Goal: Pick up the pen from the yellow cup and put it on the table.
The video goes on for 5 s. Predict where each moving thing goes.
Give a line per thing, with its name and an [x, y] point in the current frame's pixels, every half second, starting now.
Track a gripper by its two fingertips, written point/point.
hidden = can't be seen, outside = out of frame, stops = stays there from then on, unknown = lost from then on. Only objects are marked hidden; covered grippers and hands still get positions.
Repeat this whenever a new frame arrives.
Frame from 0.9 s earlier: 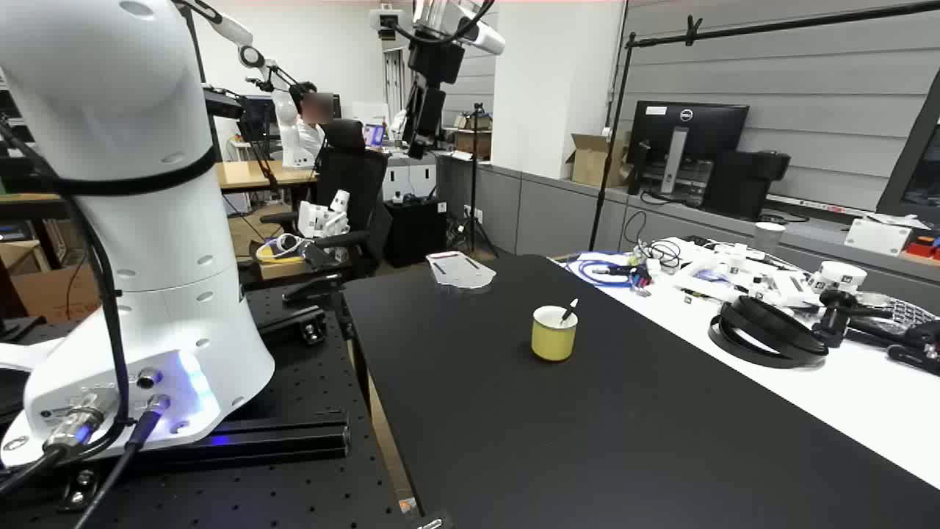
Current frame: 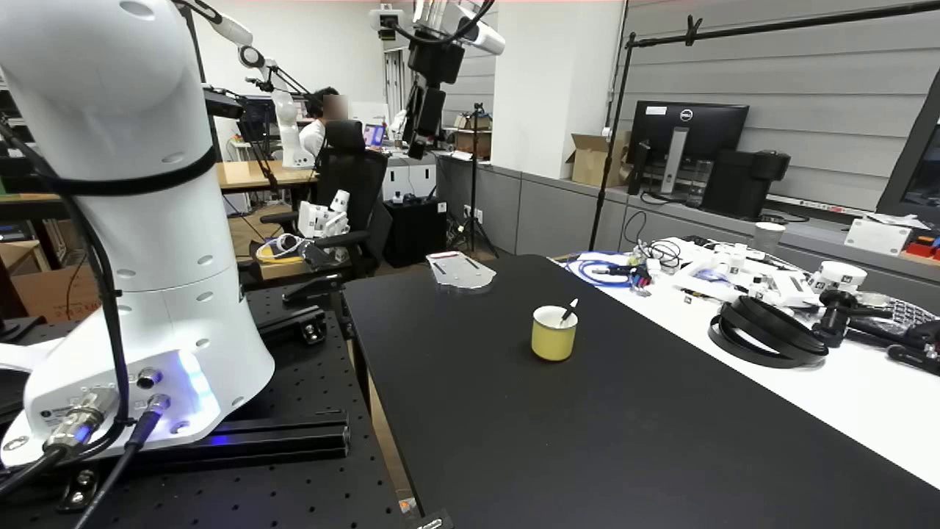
gripper: [416, 157]/[410, 142] [449, 169]/[437, 153] [516, 194]/[495, 175] [581, 214]/[545, 201] [599, 231]/[561, 221] [601, 232]/[563, 221] [597, 263]/[561, 251] [591, 289]/[557, 275] [599, 294]/[565, 281] [597, 301]/[564, 286] [591, 305]/[559, 289]

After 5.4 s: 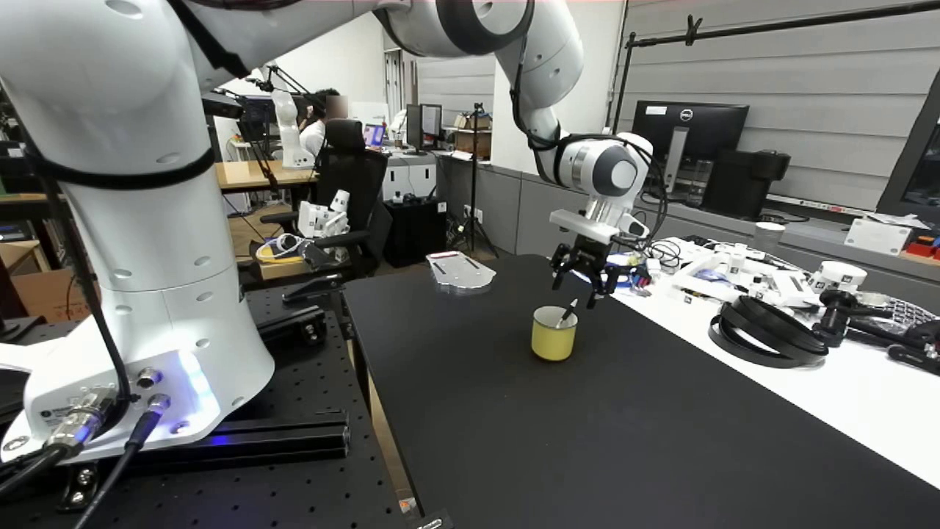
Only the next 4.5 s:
black and white pen: [557, 325] [557, 325] [557, 324] [558, 320] [570, 305] [592, 298] [589, 363] [561, 444] [557, 453] [554, 462]
gripper: [589, 307]/[557, 290] [584, 311]/[555, 295] [574, 311]/[561, 304] [570, 308]/[566, 306] [587, 287]/[582, 285] [617, 278]/[612, 275] [620, 351]/[615, 347] [594, 437]/[590, 431] [588, 450]/[580, 438] [652, 382]/[623, 353]

